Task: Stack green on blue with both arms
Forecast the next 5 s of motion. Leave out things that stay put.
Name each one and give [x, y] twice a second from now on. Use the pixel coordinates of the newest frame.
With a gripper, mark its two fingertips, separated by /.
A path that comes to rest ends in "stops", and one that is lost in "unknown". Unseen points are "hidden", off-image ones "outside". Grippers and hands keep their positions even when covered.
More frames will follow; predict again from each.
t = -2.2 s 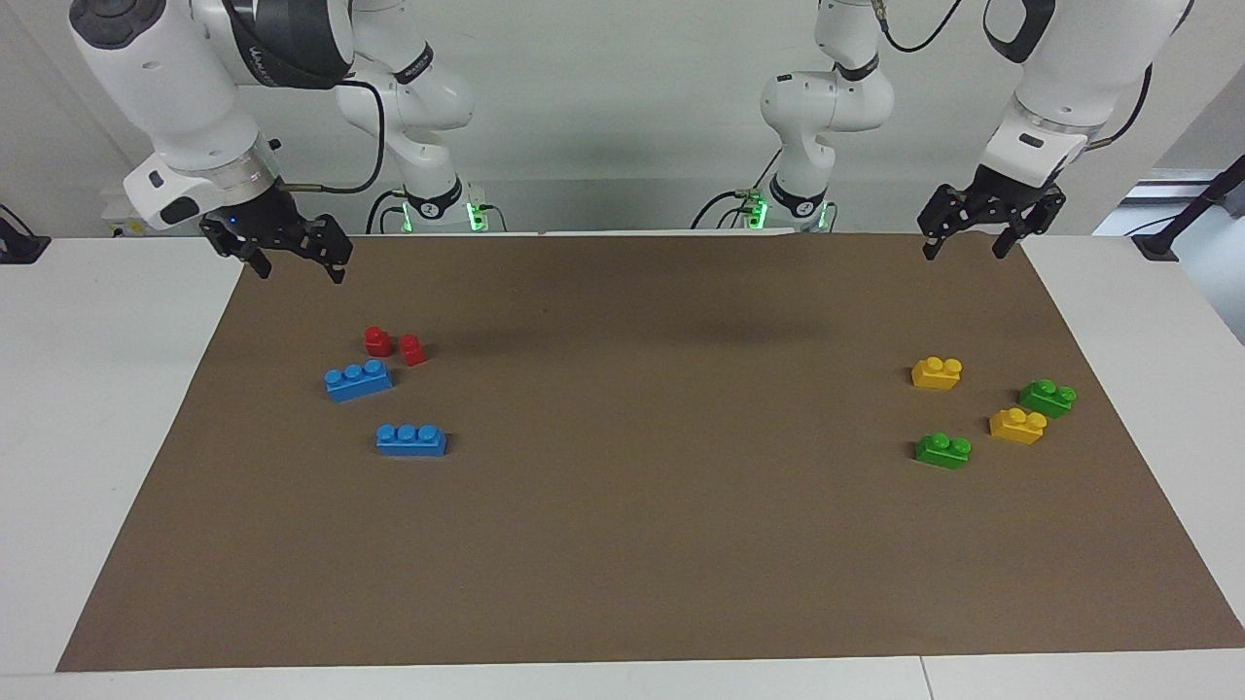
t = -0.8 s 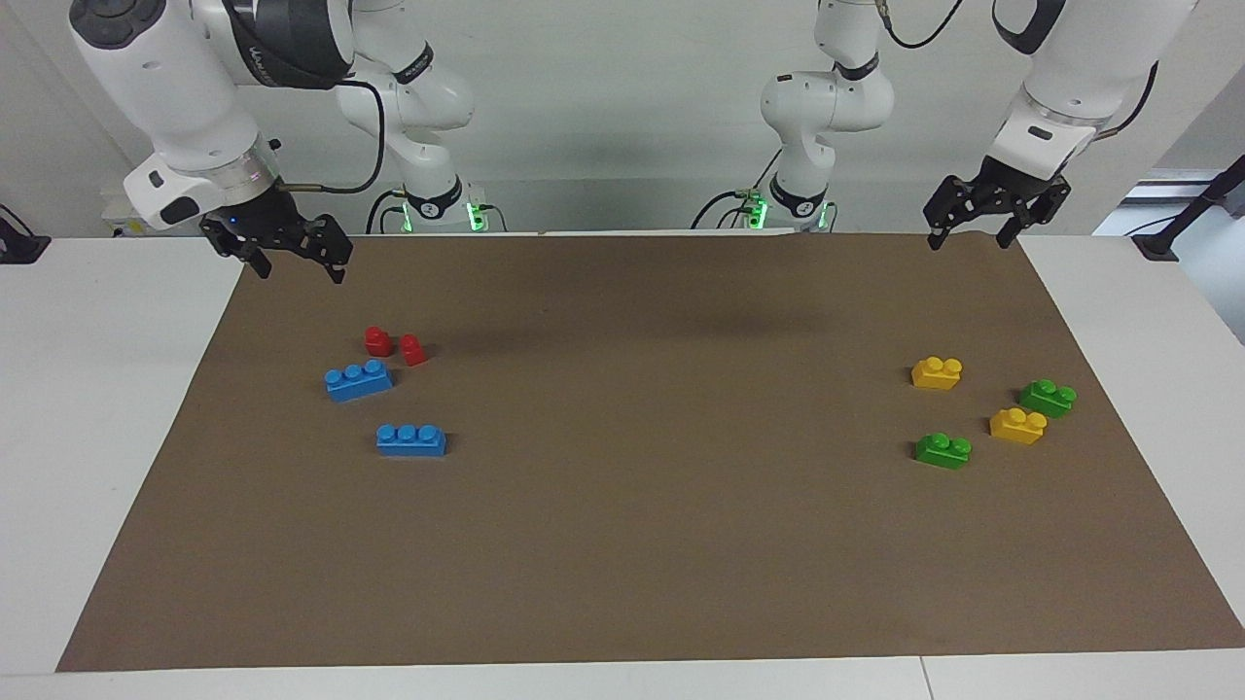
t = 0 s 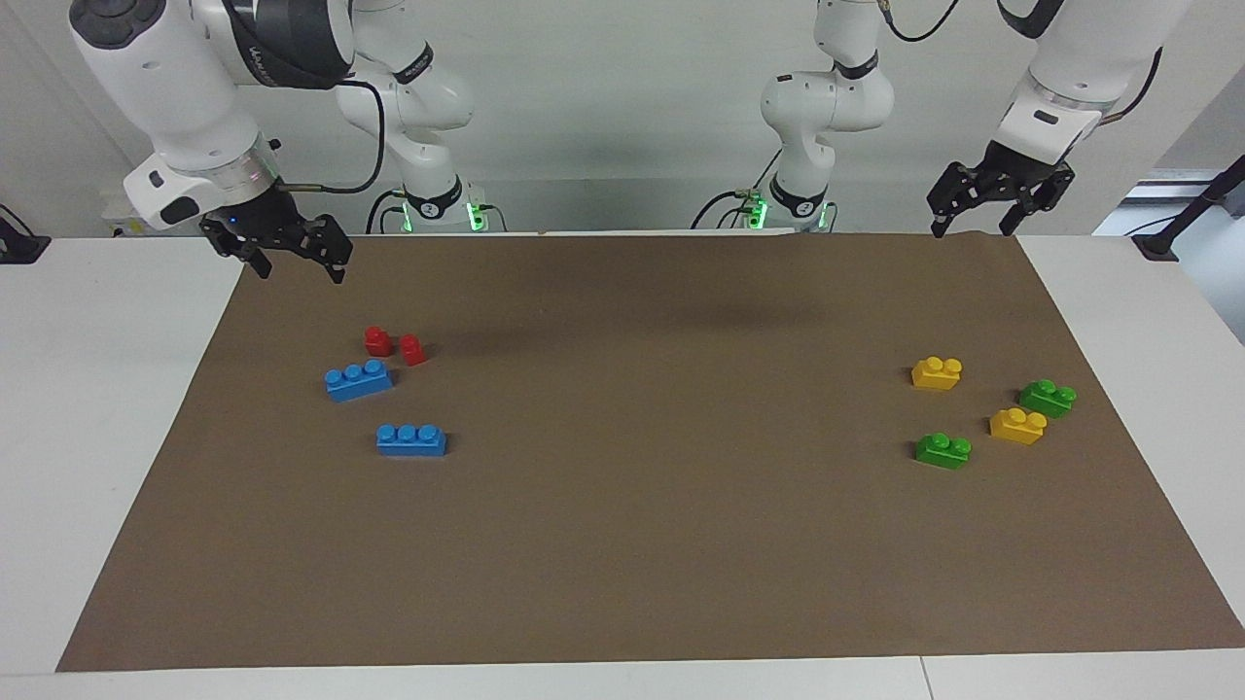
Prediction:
robot's left gripper: [942, 232]/[1006, 229] [954, 271]/[1005, 255] [955, 312]/[989, 284] [956, 370]/[968, 330] [965, 419]/[965, 375] [974, 460]/[973, 414] [980, 481]/[977, 435] [965, 480]/[962, 435] [960, 481]/[955, 435] [961, 481]/[955, 435] [957, 471]/[955, 452]
robot's right gripper: [270, 272]/[338, 277] [268, 272]/[337, 277] [237, 286]/[305, 295] [292, 335]/[313, 374] [334, 393]/[328, 442] [369, 410]/[360, 462] [391, 412]/[381, 464] [395, 418]/[381, 470] [399, 423]/[384, 471] [404, 438]/[396, 463] [391, 445]/[385, 465]

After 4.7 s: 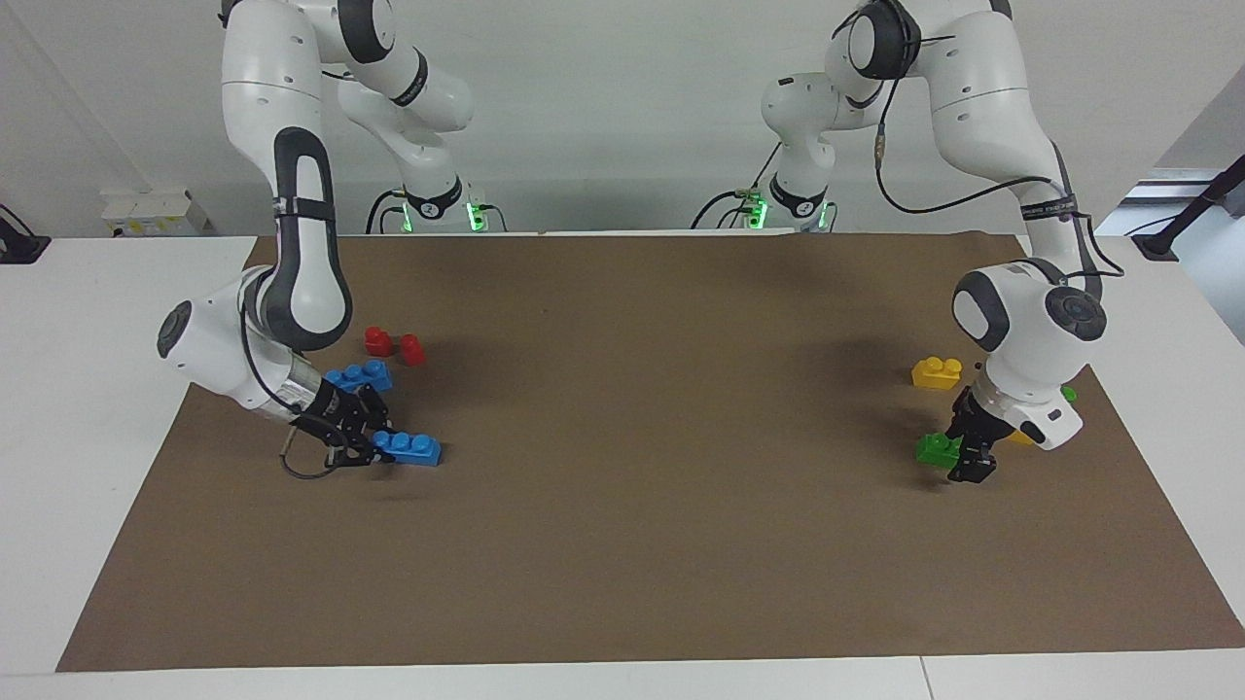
long blue brick: [407, 447] [445, 453] [634, 420] [663, 408] [668, 417] stops
green brick: [941, 451] [941, 453] [943, 432] [895, 383] [808, 373] [733, 367] [711, 384] [691, 397] [680, 398] [679, 407] [679, 410]
robot's left gripper: [959, 478]/[954, 440] [958, 470]/[955, 454] [959, 451]/[958, 434] [913, 403]/[910, 386] [811, 390]/[808, 372] [751, 385]/[749, 369] [727, 399]/[725, 383] [705, 412]/[702, 396] [692, 413]/[690, 398] [695, 426]/[693, 410] [703, 435]/[698, 405]
robot's right gripper: [399, 442]/[393, 460] [433, 448]/[428, 468] [617, 418]/[617, 436] [647, 402]/[647, 420] [658, 414]/[658, 431] stops

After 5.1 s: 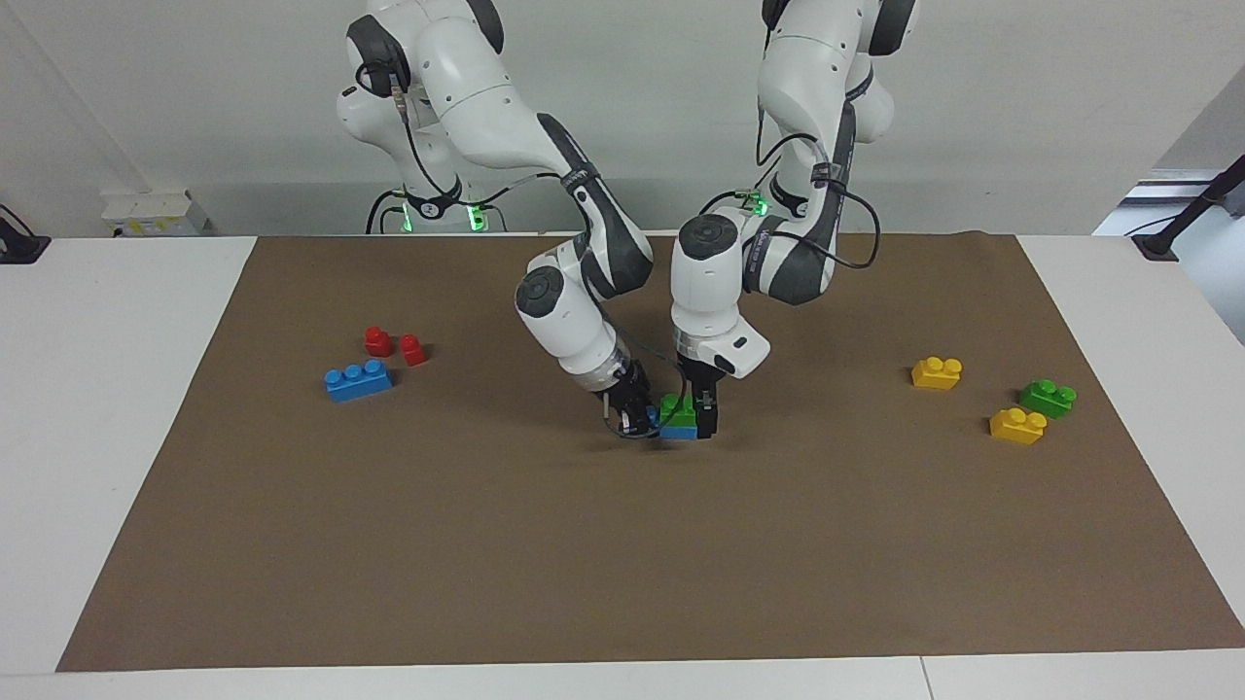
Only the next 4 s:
robot's left gripper: [706, 438]/[700, 402] [782, 448]/[773, 403] [873, 454]/[875, 408] [924, 435]/[951, 397] [931, 397]/[989, 381] [930, 348]/[992, 338] [931, 326]/[997, 322] [937, 320]/[1003, 315] [937, 311]/[1003, 308]
robot's right gripper: [655, 418]/[654, 436] [625, 415]/[621, 460] [507, 415]/[515, 464] [380, 366]/[419, 396] [314, 288]/[378, 296] [268, 274]/[336, 275] [260, 280]/[327, 283] stops

